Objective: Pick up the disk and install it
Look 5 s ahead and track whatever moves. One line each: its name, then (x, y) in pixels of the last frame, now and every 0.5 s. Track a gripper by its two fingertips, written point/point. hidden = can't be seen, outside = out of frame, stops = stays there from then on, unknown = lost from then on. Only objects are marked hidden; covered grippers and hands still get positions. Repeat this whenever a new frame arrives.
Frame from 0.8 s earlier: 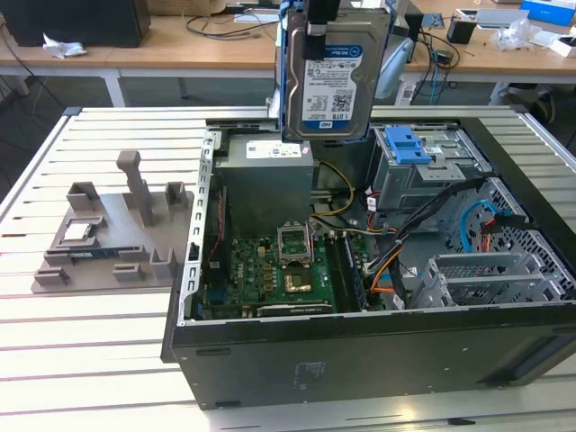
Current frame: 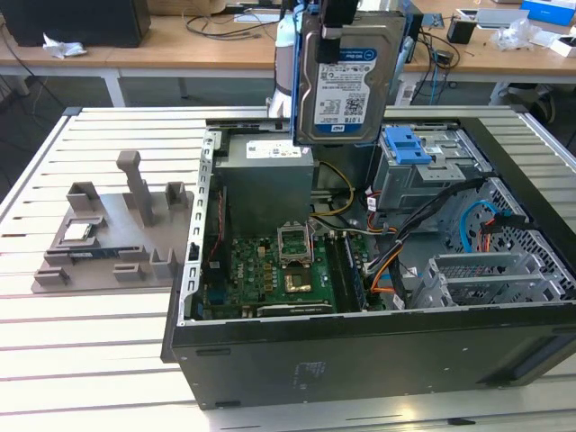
hard disk in blue caddy: (346, 78) (349, 82) (352, 85) (358, 89) (368, 94) (375, 98) (381, 102) (387, 106) (392, 112) (396, 117) (401, 122)
gripper: (319, 53)/(323, 64) (322, 56)/(326, 67) (325, 59)/(329, 70) (330, 62)/(334, 74) (336, 66)/(340, 77) (342, 69)/(347, 81) (349, 73)/(355, 85) (355, 77)/(361, 89) (358, 81)/(364, 94) (362, 87)/(369, 101) (365, 91)/(372, 106)

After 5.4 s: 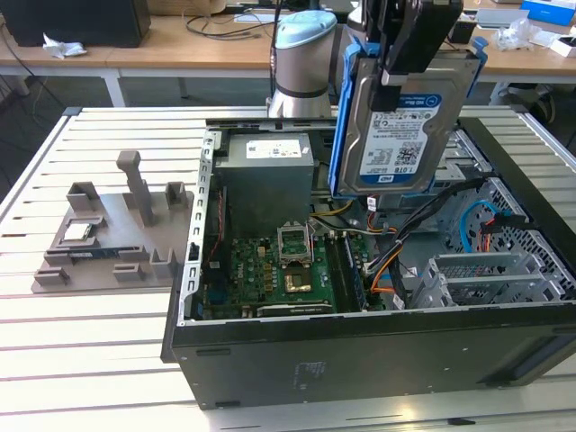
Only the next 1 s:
gripper: (368, 95)/(376, 110) (373, 99)/(380, 115) (376, 102)/(384, 118)

